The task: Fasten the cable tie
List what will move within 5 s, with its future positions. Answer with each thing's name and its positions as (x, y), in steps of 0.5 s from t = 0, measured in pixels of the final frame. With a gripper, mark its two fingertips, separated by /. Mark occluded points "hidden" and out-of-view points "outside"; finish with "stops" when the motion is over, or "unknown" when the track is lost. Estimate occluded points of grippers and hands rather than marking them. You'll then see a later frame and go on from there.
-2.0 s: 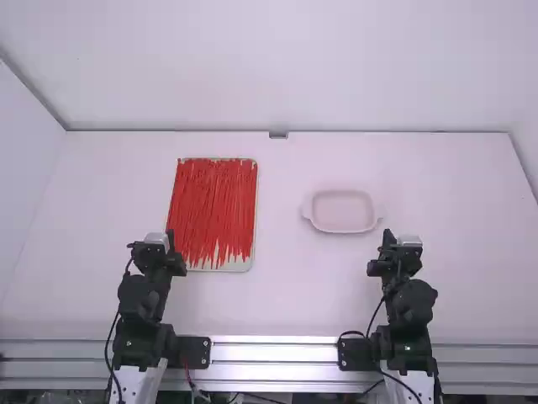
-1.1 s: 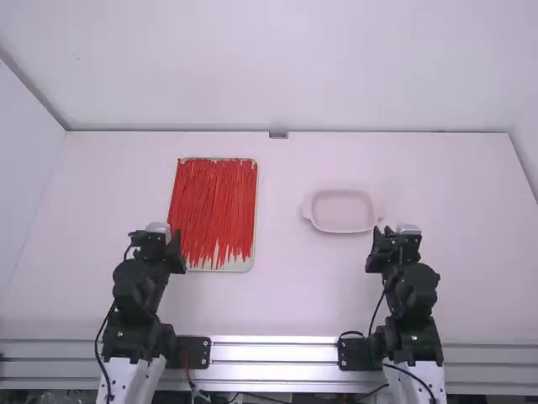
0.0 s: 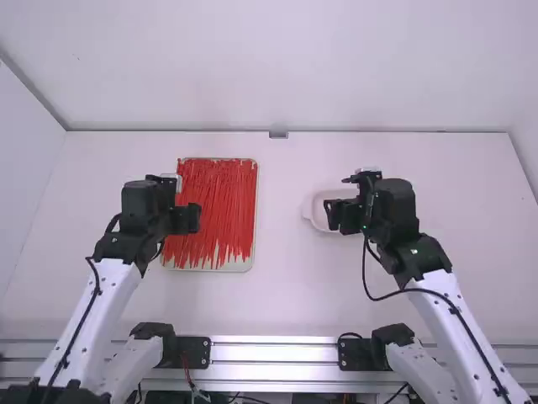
robot's left gripper: (171, 208)/(201, 209) (176, 190)/(209, 190) (183, 175)/(215, 174) (188, 178)/(218, 177) (195, 180)/(217, 180) (199, 180)/(214, 179) (200, 179)/(211, 179) (200, 178)/(211, 178) (202, 185)/(212, 184) stops
robot's right gripper: (325, 202)/(355, 197) (306, 201)/(340, 193) (305, 202)/(340, 194) (305, 205)/(340, 197) stops

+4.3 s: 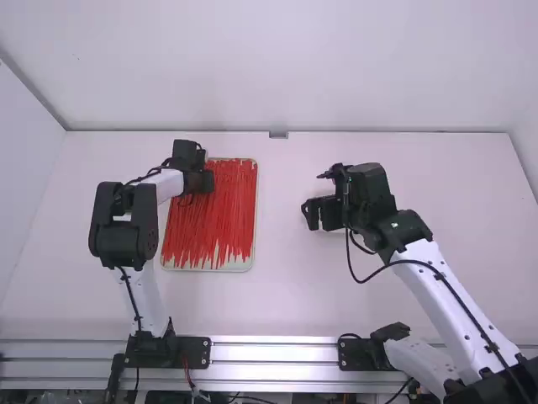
robot's left gripper: (203, 183)/(212, 182) (204, 182)/(210, 182) (205, 183)/(210, 183) (205, 184)/(209, 184) (206, 183)/(208, 183) (204, 183)/(205, 183) (199, 168)/(207, 168) (201, 172)/(209, 172) (204, 176)/(211, 176) (206, 180)/(210, 180) (207, 181)/(209, 181)

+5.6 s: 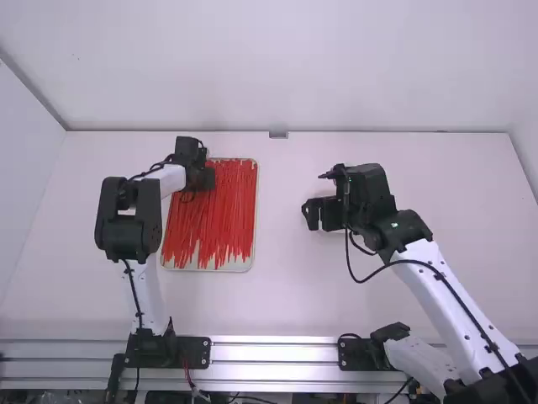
red cable tie: (204, 210) (204, 203) (204, 194) (205, 181) (205, 168) (205, 166) (206, 173) (207, 180) (218, 183) (251, 198) (268, 208)
robot's left gripper: (207, 182)/(208, 182) (206, 164)/(207, 164) (204, 138)/(205, 138) (201, 109)/(202, 109) (195, 100)/(196, 100) (201, 97)/(202, 97) (197, 95)/(198, 95) (201, 118)/(203, 118) (204, 131)/(205, 131) (242, 140)/(243, 141) (266, 151)/(267, 152)
robot's right gripper: (303, 208)/(337, 201) (303, 208)/(337, 201) (303, 208)/(337, 201) (303, 208)/(337, 201) (301, 200)/(335, 193) (300, 197)/(335, 190) (300, 195)/(334, 188) (295, 193)/(328, 185) (278, 188)/(307, 174) (252, 202)/(278, 181) (251, 202)/(273, 184)

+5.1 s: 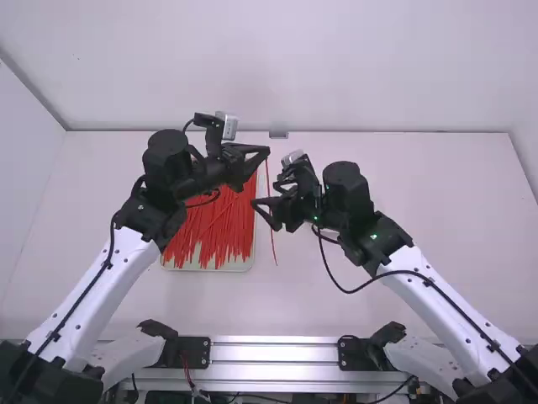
red cable tie: (271, 210) (276, 201) (281, 193) (287, 185) (278, 184) (269, 183) (264, 181) (263, 175) (259, 160) (255, 145) (254, 137)
robot's left gripper: (268, 150)/(269, 151) (271, 150)/(272, 150) (266, 144)/(277, 154) (239, 130)/(247, 156) (252, 126)/(250, 158) (258, 134)/(254, 159) (265, 143)/(261, 160) (267, 145)/(264, 155) (272, 152)/(272, 152) (262, 118)/(262, 118) (257, 93)/(257, 93)
robot's right gripper: (252, 202)/(273, 185) (264, 192)/(264, 192) (271, 187)/(271, 187) (275, 173)/(275, 173) (264, 169)/(264, 169) (252, 173)/(252, 173) (254, 170)/(254, 170) (254, 170)/(254, 170) (254, 171)/(254, 171) (252, 184)/(259, 170) (245, 194)/(250, 182)

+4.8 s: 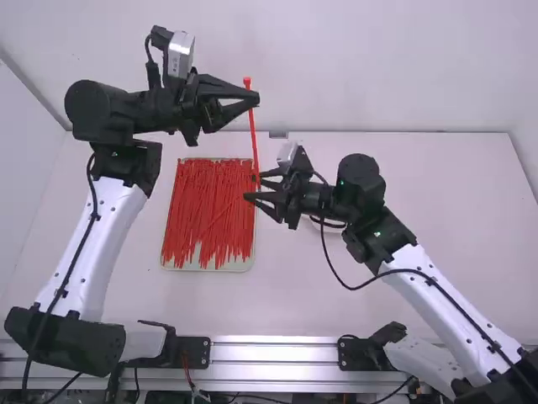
red cable tie: (253, 136) (256, 138) (260, 139) (287, 120) (320, 94) (335, 80) (322, 98) (312, 116) (315, 119) (324, 104) (333, 86)
robot's left gripper: (257, 97)/(257, 97) (257, 93)/(257, 93) (258, 86)/(257, 102) (243, 74)/(249, 105) (235, 66)/(249, 97) (233, 62)/(251, 87) (231, 60)/(250, 82) (239, 67)/(254, 81) (262, 77)/(274, 93) (261, 70)/(273, 90) (263, 68)/(276, 90)
robot's right gripper: (245, 194)/(251, 178) (248, 189)/(248, 189) (251, 189)/(251, 189) (270, 171)/(270, 171) (304, 140)/(304, 140) (321, 126)/(321, 126) (316, 144)/(316, 144) (324, 162)/(324, 162) (324, 163)/(324, 163) (334, 150)/(334, 150) (340, 133)/(340, 133)

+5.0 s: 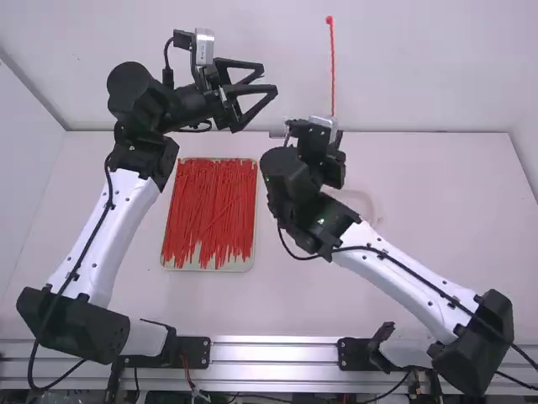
red cable tie: (333, 86) (314, 83) (300, 91) (285, 99) (281, 102) (279, 104) (276, 105) (266, 100) (236, 97) (234, 111) (235, 124)
robot's left gripper: (263, 68)/(276, 90) (261, 64)/(275, 85) (256, 55)/(271, 73) (254, 51)/(265, 60) (253, 50)/(263, 58) (254, 49)/(261, 55) (257, 51)/(257, 51) (247, 46)/(247, 46) (216, 48)/(216, 48) (228, 66)/(228, 66) (235, 86)/(235, 86)
robot's right gripper: (340, 133)/(340, 133) (335, 130)/(335, 130) (319, 138)/(319, 138) (312, 141)/(312, 141) (310, 142)/(310, 142) (306, 144)/(306, 144) (306, 144)/(306, 144) (278, 147)/(299, 149) (219, 177)/(258, 171) (261, 154)/(310, 141) (276, 154)/(325, 122)

